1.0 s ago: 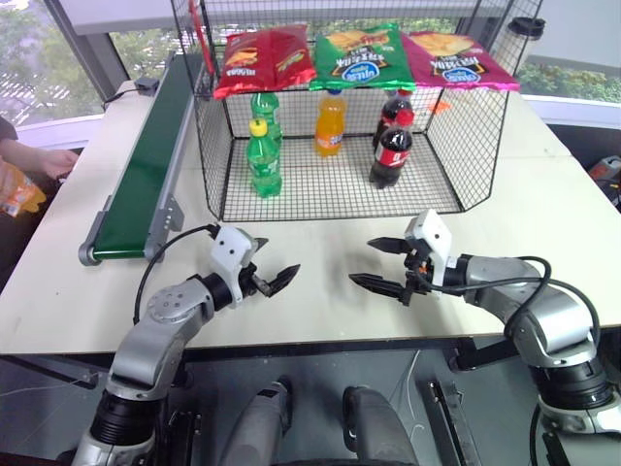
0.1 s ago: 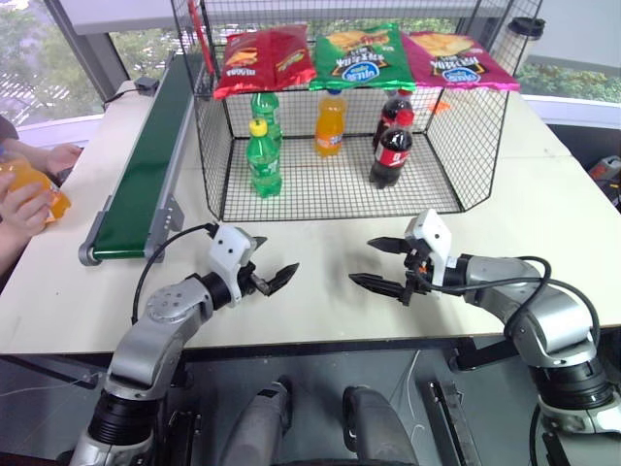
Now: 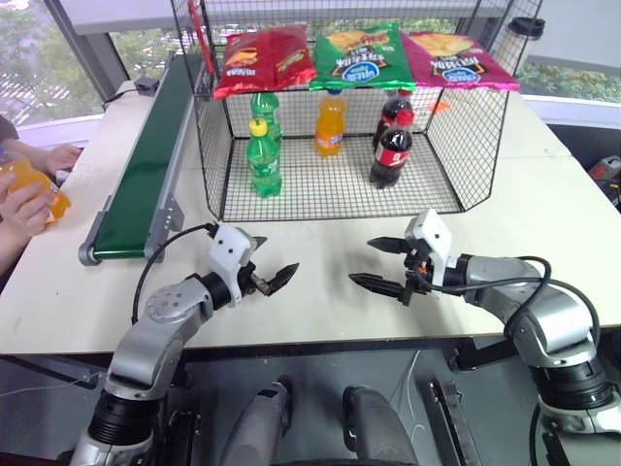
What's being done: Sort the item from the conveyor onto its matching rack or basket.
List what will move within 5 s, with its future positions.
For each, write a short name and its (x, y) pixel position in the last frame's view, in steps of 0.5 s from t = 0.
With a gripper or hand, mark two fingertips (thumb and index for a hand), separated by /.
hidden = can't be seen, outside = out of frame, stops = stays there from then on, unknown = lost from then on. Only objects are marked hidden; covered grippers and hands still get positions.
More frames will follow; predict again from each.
orange soda bottle: (31, 185) (52, 155) (141, 38) (167, 56) (156, 77) (146, 100) (129, 132) (116, 164) (122, 172) (189, 183) (301, 231)
left gripper: (268, 238)/(299, 263) (268, 238)/(299, 263) (268, 239)/(299, 263) (263, 237)/(295, 262) (241, 226)/(277, 249) (143, 216)/(188, 221) (98, 207)/(148, 205) (98, 199)/(146, 198) (114, 189)/(161, 190) (183, 195)/(222, 208) (296, 235)/(318, 267)
right gripper: (367, 243)/(348, 276) (366, 241)/(348, 274) (366, 240)/(347, 275) (363, 238)/(345, 273) (354, 234)/(338, 271) (344, 226)/(329, 265) (335, 228)/(321, 271) (330, 227)/(318, 272) (333, 224)/(319, 268) (336, 217)/(321, 260) (340, 206)/(321, 248)
hand on the left: (15, 174)/(41, 184) (52, 144)/(71, 157) (148, 24)/(158, 37) (176, 42)/(185, 55) outside outside outside outside outside outside outside

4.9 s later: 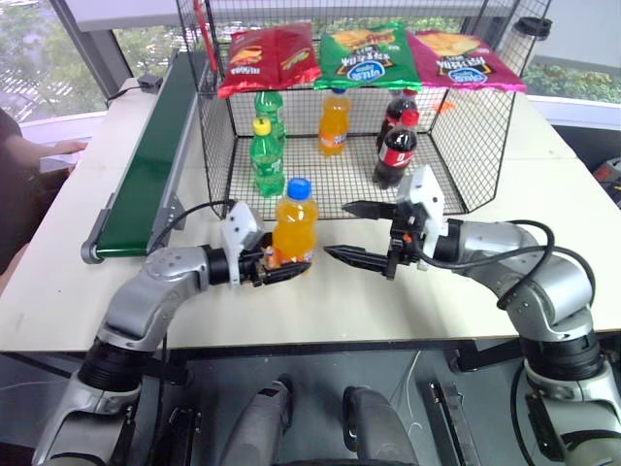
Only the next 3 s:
orange soda bottle: (294, 229) (330, 241) (332, 235) (328, 206) (338, 168) (330, 166) (326, 169)
left gripper: (289, 233)/(311, 264) (322, 244)/(342, 278) (323, 236)/(344, 272) (293, 237)/(316, 271) (236, 208)/(279, 218) (248, 216)/(293, 227) (248, 215)/(292, 226)
right gripper: (342, 207)/(323, 249) (332, 204)/(314, 247) (330, 208)/(313, 239) (330, 177)/(310, 201) (343, 144)/(321, 155) (339, 143)/(314, 154) (344, 129)/(307, 146)
hand on the right: (79, 149)/(86, 145) (80, 151)/(86, 147) (82, 153)/(89, 145) (68, 165)/(73, 157) (74, 160)/(80, 152) stops

